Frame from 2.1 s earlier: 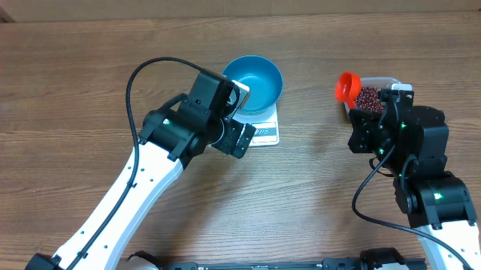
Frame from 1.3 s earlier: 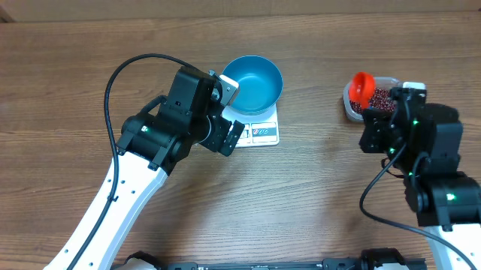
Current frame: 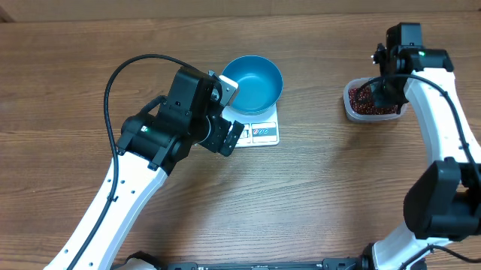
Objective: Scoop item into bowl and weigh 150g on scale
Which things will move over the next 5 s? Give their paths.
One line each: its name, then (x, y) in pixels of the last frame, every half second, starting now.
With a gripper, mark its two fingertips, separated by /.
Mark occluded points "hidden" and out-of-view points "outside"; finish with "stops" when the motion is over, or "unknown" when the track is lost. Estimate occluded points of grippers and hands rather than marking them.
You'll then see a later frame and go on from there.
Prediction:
robot's right gripper: (389, 99)/(389, 99) (386, 102)/(386, 102) (373, 105)/(373, 105) (376, 105)/(376, 105) (377, 105)/(377, 105) (371, 106)/(371, 106) (379, 110)/(379, 110) (375, 110)/(375, 110) (383, 110)/(383, 110) (391, 109)/(391, 109) (400, 108)/(400, 108)

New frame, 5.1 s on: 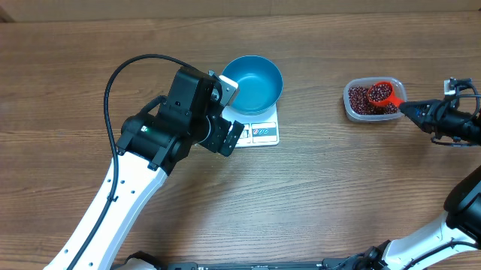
orange measuring scoop: (385, 94) (383, 91) (371, 82) (343, 77) (304, 76) (266, 75) (258, 74) (260, 77) (260, 77) (260, 75) hidden
robot's right gripper: (400, 108)/(400, 108) (399, 105)/(399, 105) (398, 99)/(398, 99) (347, 91)/(347, 91) (308, 79)/(308, 79) (280, 81)/(280, 81) (276, 80)/(276, 80) (272, 82)/(272, 82) (267, 89)/(267, 89) (267, 82)/(267, 82) (261, 87)/(261, 87)

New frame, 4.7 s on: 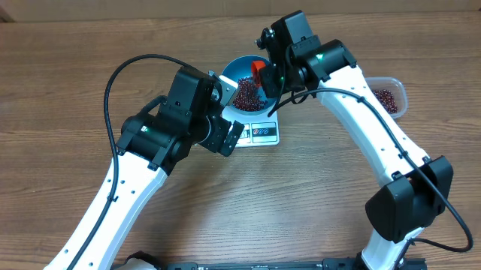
orange measuring scoop: (259, 73) hidden (253, 70) (276, 62) (343, 62) hidden hidden hidden hidden hidden (371, 97)
robot's right gripper: (268, 83)/(268, 83) (259, 88)/(259, 88) (262, 87)/(262, 87) (288, 76)/(288, 76) (358, 62)/(358, 62) (404, 88)/(404, 88) (396, 95)/(396, 95) (387, 95)/(387, 95) (375, 106)/(375, 106) (368, 107)/(368, 107) (366, 109)/(366, 109)

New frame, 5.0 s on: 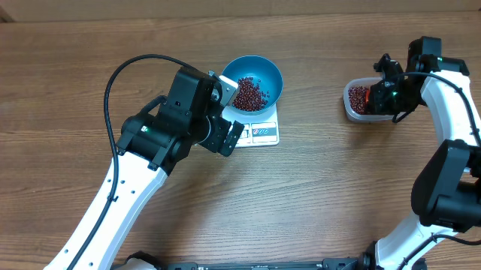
orange measuring scoop: (371, 97) (368, 100) (369, 101) (370, 102) (372, 99) (375, 94) (379, 88) (362, 81) (331, 74) (301, 73) (271, 71)
robot's right gripper: (366, 109)/(366, 109) (367, 107)/(367, 107) (367, 109)/(367, 109) (369, 110)/(369, 110) (378, 112)/(378, 112) (391, 110)/(391, 110) (395, 104)/(395, 104) (386, 97)/(386, 97) (342, 83)/(342, 83) (300, 75)/(300, 75) (281, 82)/(281, 82)

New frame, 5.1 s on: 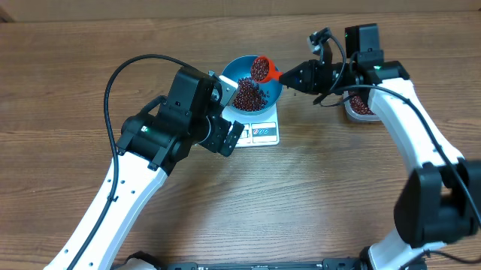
orange measuring scoop: (265, 70) (268, 72) (268, 77) (266, 77) (266, 78) (265, 78) (263, 79) (263, 79) (260, 79) (256, 80) (255, 80)
robot's right gripper: (282, 80)/(282, 80) (283, 85)/(283, 85) (279, 90)/(279, 90) (278, 90)/(278, 90) (278, 90)/(278, 90) (272, 93)/(272, 93) (273, 92)/(273, 92) (274, 92)/(274, 92) (269, 95)/(269, 95) stops

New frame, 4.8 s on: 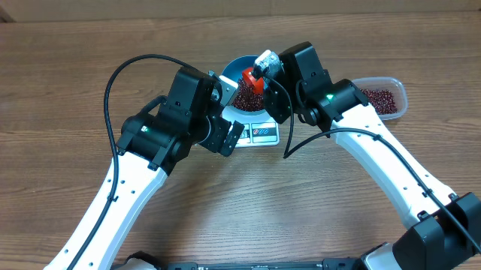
orange measuring scoop: (255, 81) (256, 78) (259, 81) (298, 52) hidden hidden hidden hidden hidden hidden (364, 101)
robot's right gripper: (267, 95)/(268, 95) (268, 94)/(268, 94) (273, 95)/(273, 95) (310, 73)/(310, 73) (383, 92)/(383, 92) (378, 106)/(378, 106) (381, 102)/(381, 102) (374, 108)/(374, 108) (368, 110)/(368, 110) (363, 109)/(363, 109) (362, 109)/(362, 109)

